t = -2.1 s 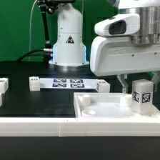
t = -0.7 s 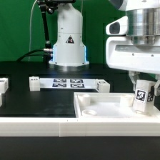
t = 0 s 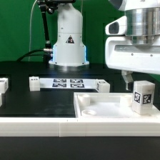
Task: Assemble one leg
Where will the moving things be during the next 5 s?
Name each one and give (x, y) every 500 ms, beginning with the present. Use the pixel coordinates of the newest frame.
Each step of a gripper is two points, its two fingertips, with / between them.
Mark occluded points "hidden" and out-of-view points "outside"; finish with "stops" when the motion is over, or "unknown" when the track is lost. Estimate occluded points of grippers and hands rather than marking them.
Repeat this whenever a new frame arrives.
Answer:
gripper: (137, 90)/(159, 95) (130, 91)/outside (130, 93)/outside (136, 93)/(156, 93) (139, 93)/(153, 93) (138, 92)/(152, 94) (140, 91)/(150, 94) (142, 91)/(149, 95) (133, 90)/(155, 98) (130, 91)/(159, 97) (126, 93)/(158, 95)

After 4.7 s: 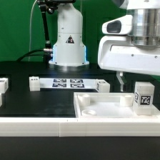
gripper: (129, 92)/outside (127, 93)/(158, 94) (135, 93)/(150, 93) (136, 93)/(150, 94) (139, 92)/(151, 95) (142, 92)/(149, 96) (143, 92)/(147, 96) (138, 90)/(153, 98) (134, 91)/outside (131, 92)/outside (126, 93)/(158, 94)

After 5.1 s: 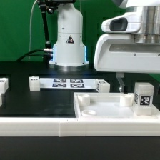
gripper: (126, 93)/(158, 94) (135, 93)/(149, 94) (135, 93)/(149, 95) (137, 92)/(148, 95) (139, 92)/(144, 95) (137, 91)/(146, 98) (132, 92)/(154, 99) (127, 93)/(158, 98) (131, 94)/outside (131, 94)/outside (138, 94)/(152, 95)

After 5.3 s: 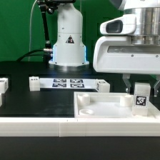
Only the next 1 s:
white leg with marker tags: (141, 99) (137, 99) (132, 99)
white square tabletop: (114, 107) (110, 106) (107, 106)
gripper: (135, 94)/(150, 95) (126, 93)/(140, 95) (118, 91)/(145, 97)

